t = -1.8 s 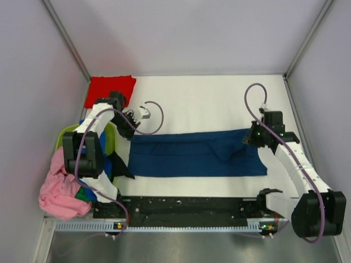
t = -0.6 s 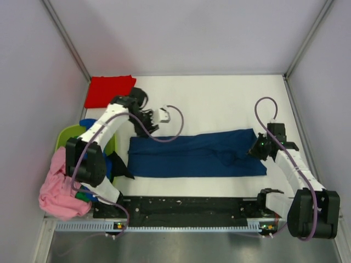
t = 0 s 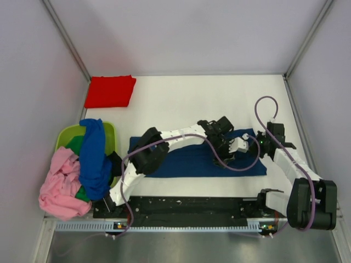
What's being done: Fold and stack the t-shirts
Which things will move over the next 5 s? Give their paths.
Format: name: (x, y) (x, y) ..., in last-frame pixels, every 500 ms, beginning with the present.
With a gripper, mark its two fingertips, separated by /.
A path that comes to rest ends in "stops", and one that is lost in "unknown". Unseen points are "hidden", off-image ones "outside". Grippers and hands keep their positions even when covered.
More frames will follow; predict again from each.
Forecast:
navy printed t-shirt: (199, 155) (199, 155) (199, 155) (199, 156) (199, 156) (199, 155) (198, 146) (197, 139) (198, 136) (203, 135) (204, 135)
robot's left gripper: (225, 159)/(225, 167) (228, 164)/(228, 164) (219, 163)/(219, 163) (214, 166)/(211, 172) (212, 164)/(210, 169) (171, 136)/(173, 141) (144, 152)/(147, 156) (144, 135)/(147, 139) (161, 170)/(161, 175) (170, 163)/(168, 175) (169, 174)/(165, 184)
robot's right gripper: (245, 150)/(245, 150) (244, 150)/(244, 150) (244, 160)/(244, 161) (241, 162)/(246, 167) (248, 150)/(248, 151) (245, 142)/(245, 142) (243, 105)/(243, 105) (247, 136)/(247, 136) (230, 95)/(231, 96) (225, 99)/(233, 99) (206, 183)/(203, 168)

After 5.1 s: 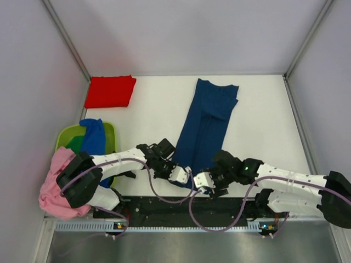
navy printed t-shirt: (204, 135) (204, 139) (205, 131) (206, 124) (206, 123) (206, 123) (206, 123) (208, 124) (208, 125) (200, 138) (192, 148)
robot's left gripper: (170, 177)/(169, 180) (169, 189)/(169, 189) (179, 144)/(179, 144) (186, 124)/(186, 124) (186, 115)/(188, 117) (180, 105)/(184, 110) (181, 144)/(180, 153) (182, 148)/(182, 148) (182, 149)/(182, 149) (175, 160)/(175, 160) (168, 163)/(168, 163)
robot's right gripper: (211, 193)/(206, 178) (208, 193)/(207, 192) (217, 149)/(217, 148) (223, 131)/(223, 131) (222, 127)/(223, 124) (229, 114)/(237, 106) (216, 159)/(216, 144) (217, 163)/(216, 148) (216, 163)/(215, 156) (213, 167)/(213, 166) (213, 168)/(213, 167)

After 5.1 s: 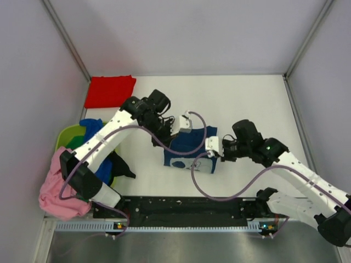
navy printed t-shirt: (191, 150) (194, 141) (193, 138) (192, 136) (192, 135) (187, 130) (182, 125) stops
robot's left gripper: (169, 148)/(169, 148) (175, 119)/(175, 119) (174, 118)/(174, 118) (160, 108)/(164, 111) (174, 129)/(177, 135) (165, 136)/(169, 142) (152, 120)/(157, 125) (156, 126)/(160, 131) (175, 156)/(175, 162) (165, 140)/(167, 146) (169, 104)/(172, 110)
robot's right gripper: (215, 154)/(214, 154) (217, 127)/(217, 127) (214, 119)/(215, 119) (213, 102)/(219, 98) (211, 124)/(220, 123) (200, 118)/(202, 118) (195, 101)/(203, 102) (208, 128)/(212, 128) (185, 108)/(188, 108) (199, 117)/(203, 118) (188, 158)/(192, 158)

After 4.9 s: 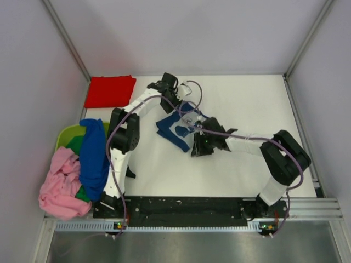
navy printed t-shirt: (184, 127) (184, 127) (185, 127) (178, 138) (178, 138) (160, 100) (134, 86) (119, 80) (115, 86) stops
robot's left gripper: (167, 107)/(171, 112) (160, 103)/(166, 107) (161, 140)/(172, 140) (156, 135)/(166, 132) (165, 136)/(165, 136) (151, 93)/(151, 93) (119, 74)/(119, 74) (110, 66)/(110, 66) (86, 61)/(101, 70) (128, 83)/(137, 92) (130, 93)/(136, 99)
robot's right gripper: (191, 154)/(196, 154) (191, 135)/(197, 134) (204, 118)/(208, 119) (195, 149)/(200, 149) (202, 135)/(217, 138) (215, 129)/(233, 129) (218, 131)/(237, 130) (220, 132)/(239, 131) stops

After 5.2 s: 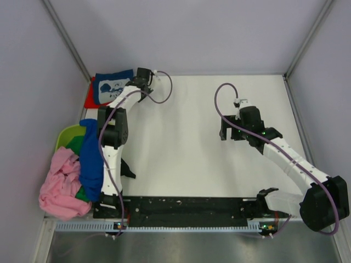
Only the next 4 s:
robot's left gripper: (131, 92)/(136, 98) (131, 89)/(136, 95) (134, 96)/(134, 96) (125, 87)/(125, 87) (129, 108)/(129, 108) (126, 106)/(136, 118) (125, 120)/(140, 130) (124, 133)/(141, 137) (124, 133)/(141, 137)
robot's right gripper: (221, 133)/(240, 131) (221, 133)/(240, 131) (221, 133)/(240, 131) (221, 133)/(241, 131) (221, 133)/(241, 131) (222, 133)/(241, 131) (230, 131)/(250, 131) (234, 137)/(253, 138) (234, 135)/(253, 136)

